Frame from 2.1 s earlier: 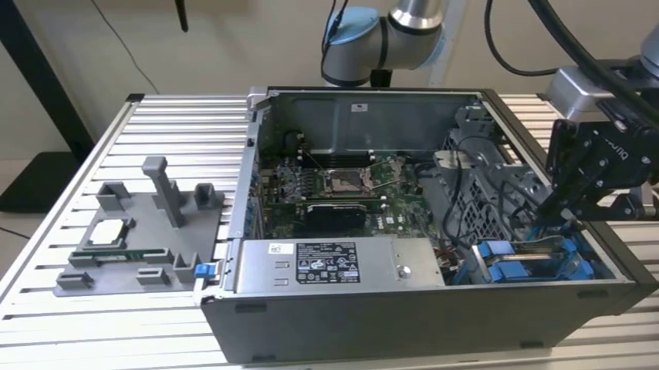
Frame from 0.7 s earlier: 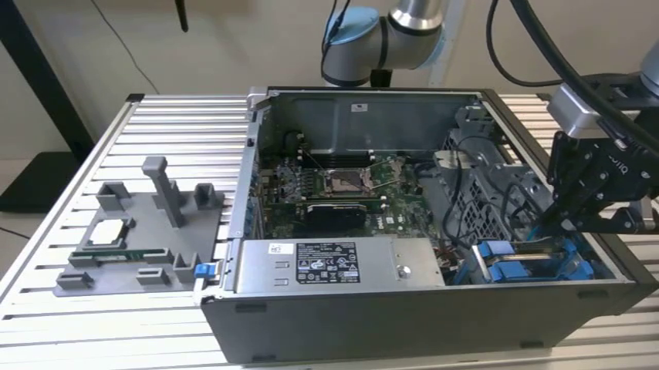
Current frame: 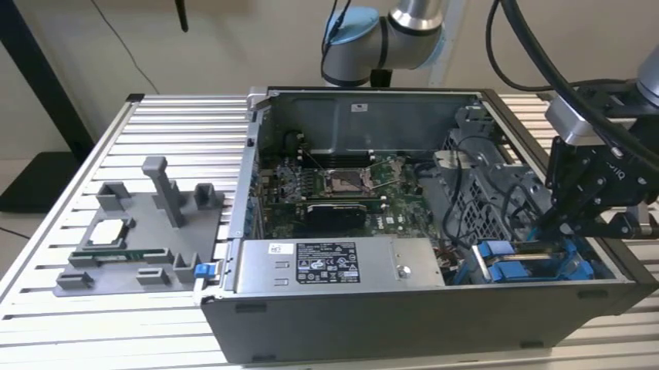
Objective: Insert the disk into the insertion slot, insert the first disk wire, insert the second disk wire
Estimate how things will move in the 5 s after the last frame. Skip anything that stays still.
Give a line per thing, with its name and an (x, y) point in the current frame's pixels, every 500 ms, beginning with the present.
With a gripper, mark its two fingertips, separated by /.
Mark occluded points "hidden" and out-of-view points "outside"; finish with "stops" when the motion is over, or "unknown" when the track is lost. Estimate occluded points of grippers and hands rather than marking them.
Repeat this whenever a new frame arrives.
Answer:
gripper: (550, 229)/(550, 229) (551, 230)/(551, 230) (551, 232)/(551, 232) (550, 233)/(550, 233) (550, 234)/(550, 234) (550, 235)/(550, 235) (549, 236)/(549, 236) (548, 238)/(548, 238) (541, 196)/(580, 259) stops

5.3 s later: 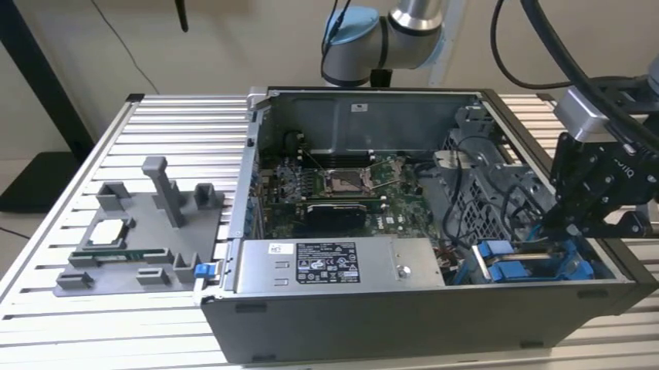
gripper: (544, 192)/(584, 255) (556, 227)/(556, 227) (556, 229)/(556, 229) (557, 231)/(557, 231) (554, 233)/(554, 233) stops

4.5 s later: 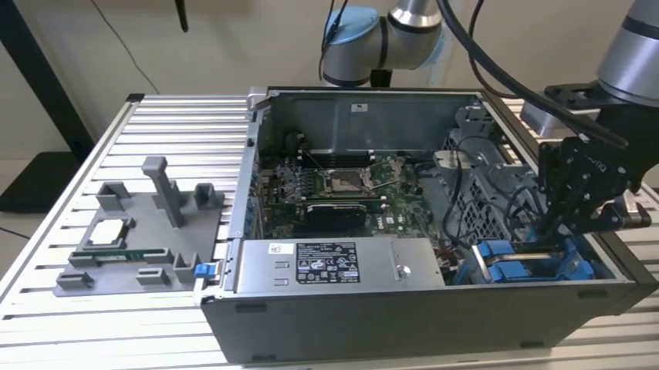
gripper: (551, 234)/(551, 234) (549, 234)/(549, 234) (548, 235)/(548, 235) (532, 203)/(574, 258) (534, 198)/(579, 253) (537, 194)/(583, 248) (539, 192)/(585, 246) (539, 191)/(586, 246) (542, 191)/(589, 246) (543, 190)/(591, 245) (541, 184)/(586, 240)

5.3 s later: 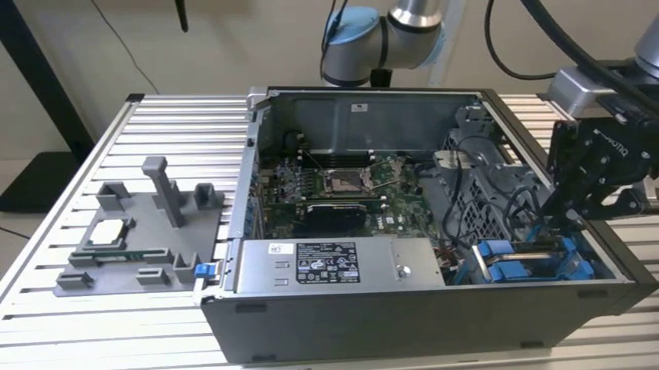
gripper: (542, 182)/(584, 239) (545, 182)/(587, 242) (549, 182)/(591, 244) (553, 183)/(596, 246) (558, 180)/(599, 245) (560, 173)/(597, 239) (567, 176)/(603, 244) (573, 179)/(608, 250) stops

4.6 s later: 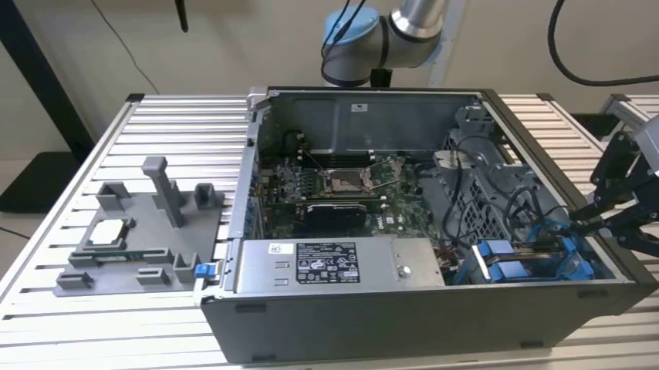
gripper: (578, 183)/(610, 255) (576, 180)/(606, 253) (574, 181)/(602, 253) (574, 188)/(596, 246) (576, 218)/(576, 218) (577, 218)/(577, 218) (575, 182)/(602, 255) (579, 182)/(605, 256) stops

